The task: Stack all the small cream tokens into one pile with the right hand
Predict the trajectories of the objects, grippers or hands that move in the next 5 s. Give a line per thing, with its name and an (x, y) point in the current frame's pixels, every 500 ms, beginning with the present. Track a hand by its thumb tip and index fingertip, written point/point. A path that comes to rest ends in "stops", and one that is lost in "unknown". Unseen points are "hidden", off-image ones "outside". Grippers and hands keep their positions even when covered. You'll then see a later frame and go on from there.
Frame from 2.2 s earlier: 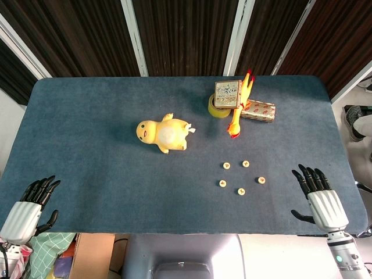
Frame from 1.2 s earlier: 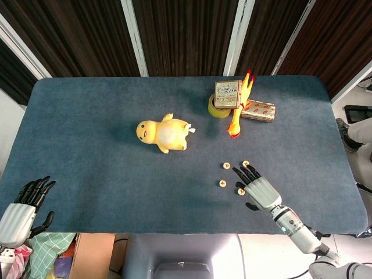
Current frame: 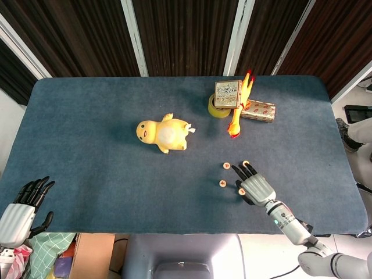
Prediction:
small cream round token: (242, 191) (235, 184) (224, 184) stops
small cream round token: hidden hidden (262, 180) (262, 180) hidden (262, 180) (262, 180) (263, 181) (259, 179) (240, 179) (225, 180)
right robot hand: (242, 196)/(239, 187) (236, 189)/(232, 180) (225, 188)/(221, 180) (224, 188)/(219, 177) (241, 186)/(231, 168) (259, 186)/(253, 172) (261, 187)/(258, 176) (262, 186)/(260, 177) (259, 184)/(257, 175) (241, 184)/(238, 175) (226, 185)/(222, 176)

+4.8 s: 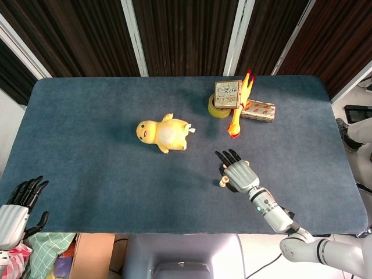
left robot hand: (46, 212)/(48, 182) (45, 212)/(46, 182) (44, 212)/(44, 182) (43, 212)/(43, 181) (43, 212)/(44, 181) (43, 212)/(44, 181) (43, 211)/(44, 180) (40, 210)/(41, 179) stops
right robot hand: (227, 184)/(223, 175) (225, 187)/(221, 178) (226, 186)/(219, 174) (227, 189)/(218, 175) (225, 200)/(216, 187) (227, 196)/(220, 184) (229, 187)/(221, 174) (229, 169)/(224, 155) (227, 170)/(222, 158) (228, 171)/(224, 161) (227, 170)/(225, 162)

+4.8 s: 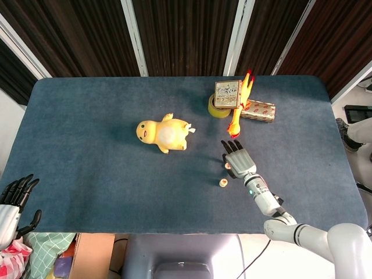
small cream round token: (228, 166) (227, 165) (227, 177) (225, 181) stops
small cream round token: hidden hidden (246, 164) (246, 164) hidden (246, 164) (246, 164) (244, 164) (227, 173) (226, 179) (226, 179)
right robot hand: (228, 170)/(226, 162) (226, 170)/(224, 162) (227, 181)/(223, 173) (225, 185)/(221, 177) (229, 183)/(221, 168) (246, 171)/(239, 157) (247, 170)/(244, 160) (244, 169)/(242, 160) (227, 178)/(224, 170) (227, 184)/(223, 175) (227, 185)/(222, 174)

